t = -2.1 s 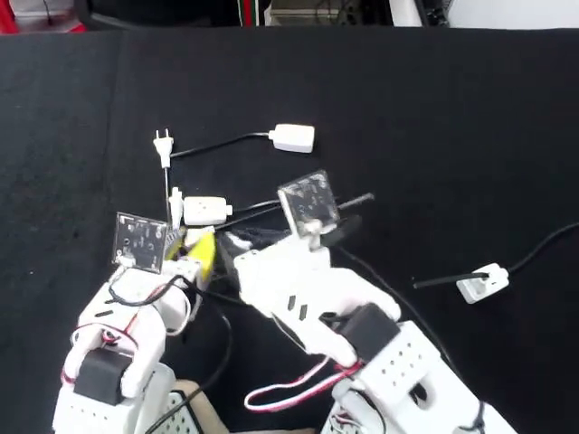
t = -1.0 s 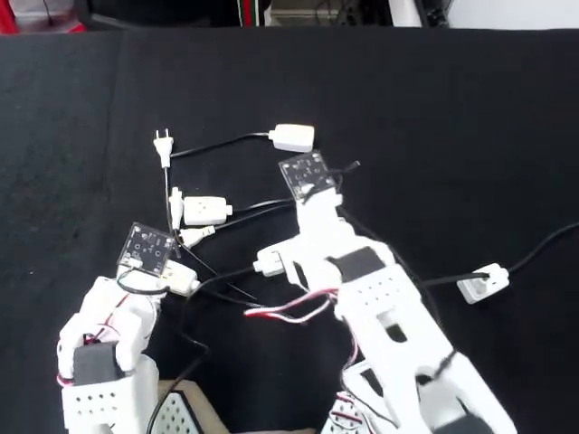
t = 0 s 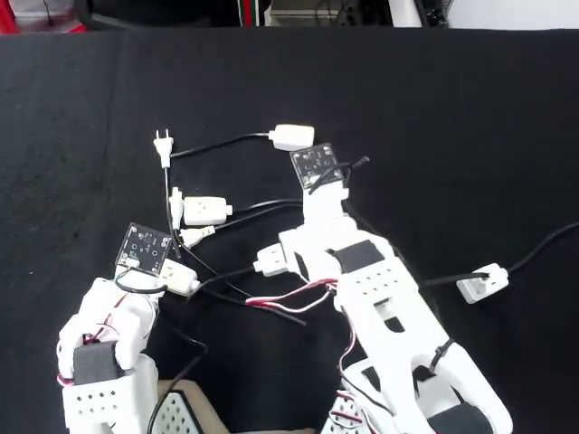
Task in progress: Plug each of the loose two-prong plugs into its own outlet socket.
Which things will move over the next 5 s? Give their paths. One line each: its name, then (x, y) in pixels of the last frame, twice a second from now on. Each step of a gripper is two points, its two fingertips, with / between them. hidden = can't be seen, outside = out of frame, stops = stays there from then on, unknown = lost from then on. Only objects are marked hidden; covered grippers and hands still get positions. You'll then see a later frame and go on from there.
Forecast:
white socket with inserted plug: (279, 258) (279, 258) (279, 258) (279, 258) (277, 261) (294, 259) (425, 261) (480, 260) hidden hidden hidden
right gripper: (300, 250)/(318, 245) (300, 250)/(318, 245) (300, 250)/(318, 245) (301, 251)/(318, 246) (298, 254)/(315, 249) (315, 253)/(332, 248) (442, 259)/(460, 256) (489, 257)/(507, 257) (487, 247)/(512, 249) (481, 239)/(513, 243) (436, 197)/(482, 201)

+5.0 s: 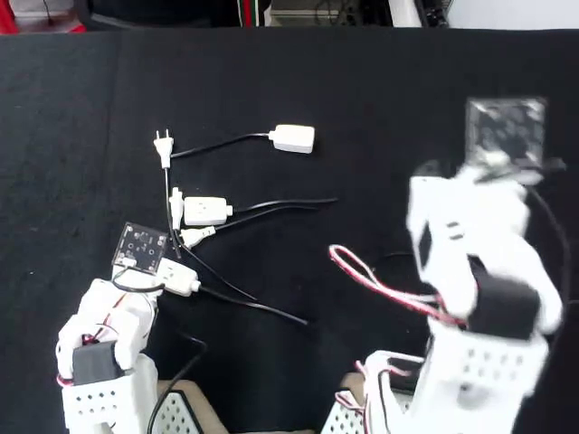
white outlet socket: (176, 277) (176, 277) (176, 277) (176, 277) (174, 278) (176, 283) (172, 298) (171, 301) (171, 301) (171, 301) (174, 295)
left gripper: (154, 255)/(143, 252) (147, 243)/(111, 244) (154, 229)/(109, 237) (158, 245)/(114, 259) (141, 279)/(107, 281) (144, 278)/(117, 279) (140, 278)/(120, 276) (181, 245)/(134, 256) (197, 248)/(142, 262) (201, 326)/(152, 308) (182, 325)/(157, 307)
right gripper: (436, 197)/(482, 201) (376, 208)/(401, 208) (361, 218)/(382, 216) stops

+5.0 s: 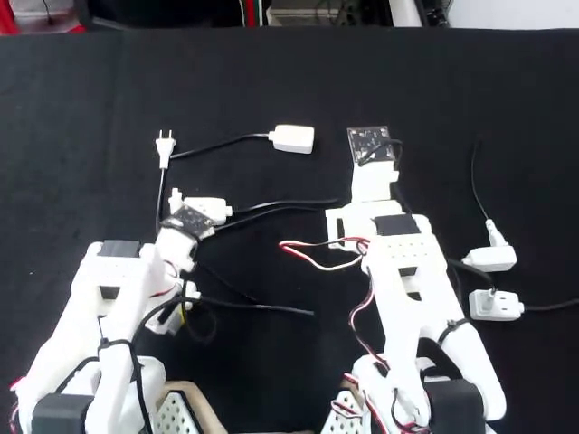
white outlet socket: (174, 295) (184, 267) (197, 251) (194, 262) (185, 270) (180, 253) (157, 250) hidden (208, 239) (210, 238) (212, 236)
white outlet socket: (206, 211) (206, 211) (209, 204) (209, 203) (209, 203) (212, 193) stops
white two-prong plug: (165, 149) (165, 138) (161, 131) (160, 129) (160, 129) (158, 112) stops
white two-prong plug: (194, 236) (194, 236) (201, 226) (203, 224) (203, 224) (201, 213) (201, 213) hidden (201, 213) hidden hidden
left gripper: (182, 325)/(157, 307) (172, 283)/(147, 279) (188, 249)/(150, 260) (211, 222)/(163, 252) (166, 286)/(152, 270) (169, 280)/(157, 267) (151, 272)/(141, 265) (190, 288)/(172, 275) (205, 302)/(182, 271) (219, 283)/(184, 256) (232, 264)/(187, 241)

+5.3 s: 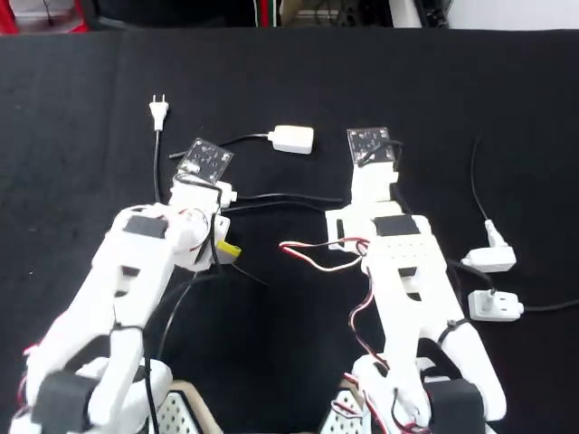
white outlet socket: (214, 235) (214, 235) (210, 244) (204, 263) (189, 284) (188, 288) (193, 295) (195, 299) (206, 308) (223, 328) (223, 328)
left gripper: (240, 253)/(189, 232) (236, 245)/(196, 228) (230, 254)/(200, 233) (223, 269)/(194, 250) (207, 322)/(190, 279) (202, 326)/(189, 280) (206, 337)/(194, 286) (227, 364)/(200, 292) (208, 322)/(163, 269) (116, 249)/(67, 257) (103, 267)/(57, 275)
right gripper: (359, 222)/(380, 220) (359, 222)/(380, 220) (358, 222)/(379, 221) (368, 222)/(389, 221) (368, 222)/(389, 221) (368, 222)/(389, 221) (368, 222)/(389, 221) (368, 222)/(389, 221) (346, 226)/(366, 222) (269, 251)/(288, 240) (223, 259)/(240, 246)

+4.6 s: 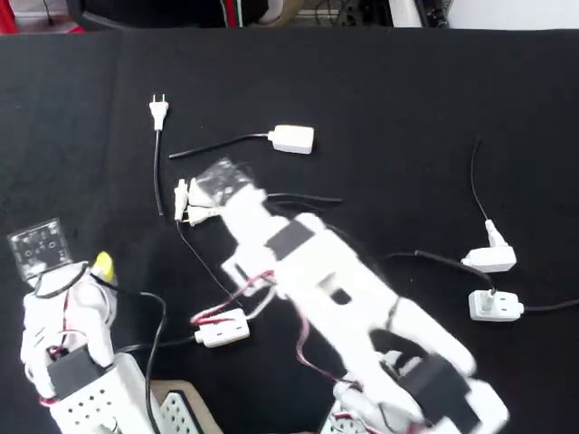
white two-prong plug: (181, 199) (181, 199) (181, 199) (184, 222) (251, 238) (274, 248) hidden hidden (278, 258) (285, 263) (288, 263)
white two-prong plug: (201, 213) hidden hidden (205, 233) stops
left gripper: (104, 252)/(56, 263) (103, 270)/(57, 277) (103, 278)/(57, 283) (103, 278)/(57, 283) (108, 279)/(64, 282) (110, 279)/(66, 281) stops
right gripper: (255, 258)/(273, 245) (218, 259)/(234, 246) (204, 259)/(213, 250) (245, 251)/(252, 243) (334, 244)/(338, 235) (346, 235)/(354, 221) (312, 242)/(324, 225) (281, 250)/(295, 232) (290, 263)/(296, 243) (291, 261)/(298, 243) (306, 236)/(319, 220)

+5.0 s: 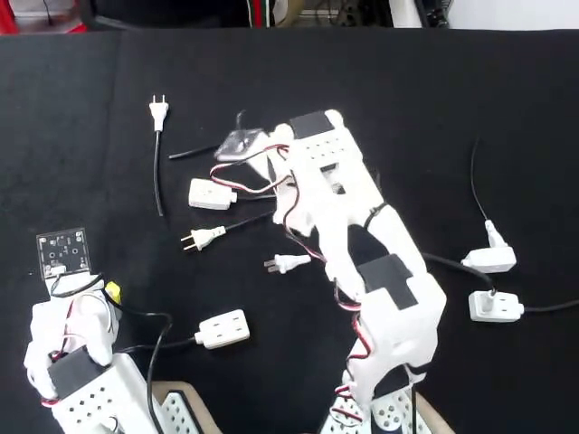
white two-prong plug: (288, 263) (288, 263) (287, 263) (281, 262) (281, 264) (281, 268) stops
right gripper: (308, 234)/(320, 219) (307, 241)/(327, 235) (300, 250)/(318, 252) (307, 244)/(324, 245) (301, 248)/(316, 249) (289, 253)/(304, 255) (289, 253)/(304, 255) (289, 253)/(304, 255) (286, 255)/(301, 257) stops

